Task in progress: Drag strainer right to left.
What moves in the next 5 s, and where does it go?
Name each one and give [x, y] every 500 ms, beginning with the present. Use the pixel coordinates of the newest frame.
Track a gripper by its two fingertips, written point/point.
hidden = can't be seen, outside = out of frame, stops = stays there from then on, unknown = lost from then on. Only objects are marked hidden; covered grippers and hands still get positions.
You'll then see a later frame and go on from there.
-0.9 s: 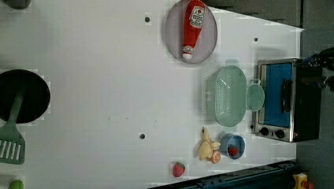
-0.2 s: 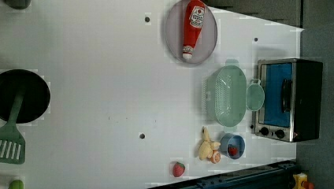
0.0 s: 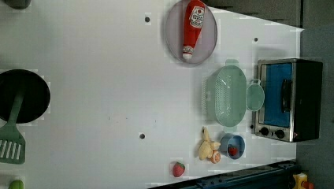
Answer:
green oval strainer: [227, 96] [227, 96] [227, 96] [227, 96] [227, 96] [223, 97] [211, 101] [199, 104] [187, 107] [169, 107] [150, 106]
black robot gripper: outside outside [228, 98]/[235, 119] [219, 89]/[222, 109] [216, 93]/[217, 114] [212, 88]/[213, 111] [197, 90]/[199, 115] [184, 92]/[186, 117] [172, 94]/[173, 119] [151, 94]/[153, 121] [128, 94]/[131, 122]

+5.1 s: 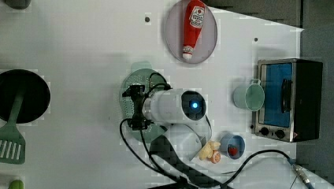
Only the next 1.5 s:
green oval strainer: [145, 105] [138, 109] stops
black robot gripper: [123, 94]/[126, 123] [115, 96]/[118, 126] [136, 105]/[142, 133] [197, 96]/[207, 128]

